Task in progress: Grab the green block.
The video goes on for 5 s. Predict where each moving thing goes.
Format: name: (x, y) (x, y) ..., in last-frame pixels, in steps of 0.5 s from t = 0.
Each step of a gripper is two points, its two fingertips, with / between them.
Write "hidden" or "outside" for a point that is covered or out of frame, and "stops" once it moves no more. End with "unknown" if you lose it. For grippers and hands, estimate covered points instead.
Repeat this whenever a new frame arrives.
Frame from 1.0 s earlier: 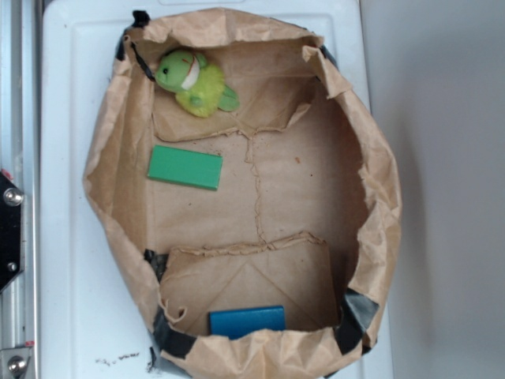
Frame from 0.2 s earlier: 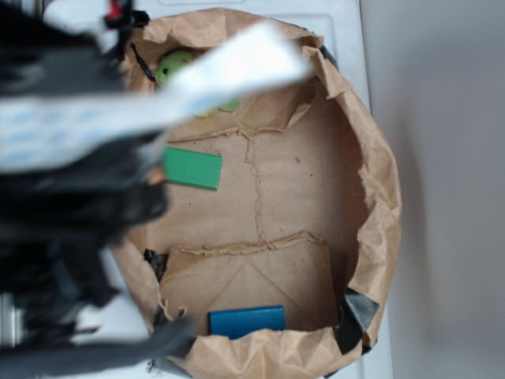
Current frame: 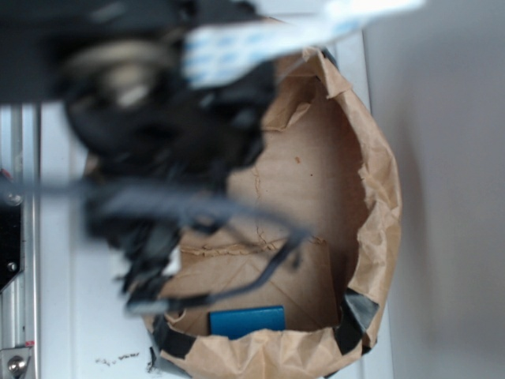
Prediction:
green block: hidden (185, 167) (185, 167) (185, 167) (185, 167) (185, 167) (181, 173) hidden (178, 175) (183, 154) (208, 154)
black robot gripper: (180, 130)/(166, 217) (202, 64)/(187, 141) (207, 51)/(192, 126) (210, 77)/(196, 146) (215, 120)/(204, 180) (203, 137)/(195, 194) (188, 148)/(183, 204) (180, 153)/(179, 200) (177, 159)/(179, 193) (178, 134)/(188, 175) (203, 130)/(215, 178)

